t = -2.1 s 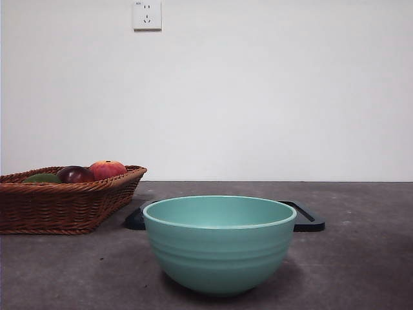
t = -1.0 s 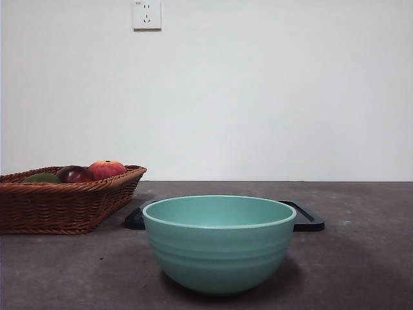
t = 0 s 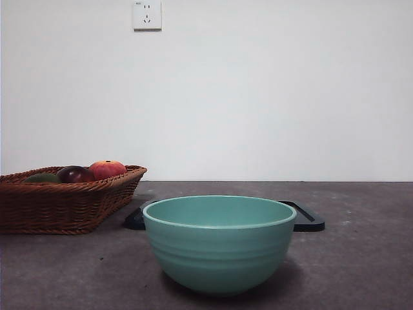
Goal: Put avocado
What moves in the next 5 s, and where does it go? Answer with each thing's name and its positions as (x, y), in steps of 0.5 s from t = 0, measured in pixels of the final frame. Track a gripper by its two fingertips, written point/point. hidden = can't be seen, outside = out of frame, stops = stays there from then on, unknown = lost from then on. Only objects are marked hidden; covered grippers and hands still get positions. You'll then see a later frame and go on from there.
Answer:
green avocado: (42, 187) (42, 187) (42, 187) (42, 187) (42, 187) (42, 187) (42, 187) (42, 187) (41, 187) (61, 148) (133, 133)
left gripper: outside outside outside outside outside (0, 81)/(53, 61) (4, 163)/(70, 152) (15, 202)/(80, 194) (17, 206)/(67, 201) (45, 168)/(84, 160) (116, 155)/(162, 145)

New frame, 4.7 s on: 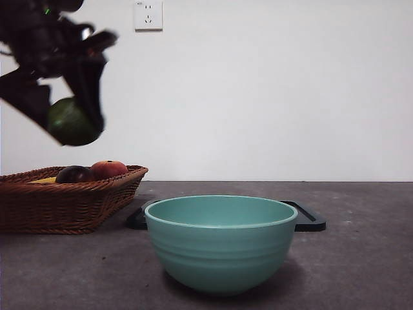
green avocado: (75, 121) (170, 141) (214, 191) (219, 227) (225, 236) (225, 236) (225, 236) (225, 236) (225, 236) (225, 236) (228, 237)
left gripper: (62, 143)/(101, 132) (150, 163)/(201, 154) (188, 213)/(243, 210) (184, 244)/(252, 240) (188, 242)/(276, 234) (142, 65)/(206, 43) outside outside outside outside outside
right gripper: outside outside outside outside outside outside outside outside (278, 41)/(341, 88) (259, 184)/(331, 192) (267, 230)/(301, 225)

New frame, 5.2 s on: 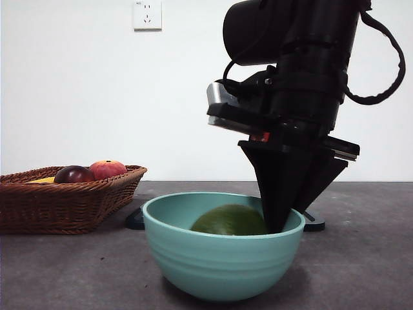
green avocado: (230, 237) (224, 154) (217, 190) stops
teal bowl: (223, 245) (219, 159) (219, 195) stops
right gripper: (274, 239)/(284, 231) (259, 154)/(265, 153) (251, 192)/(257, 193) (239, 136)/(281, 144) (243, 61)/(296, 68) outside outside outside outside outside outside

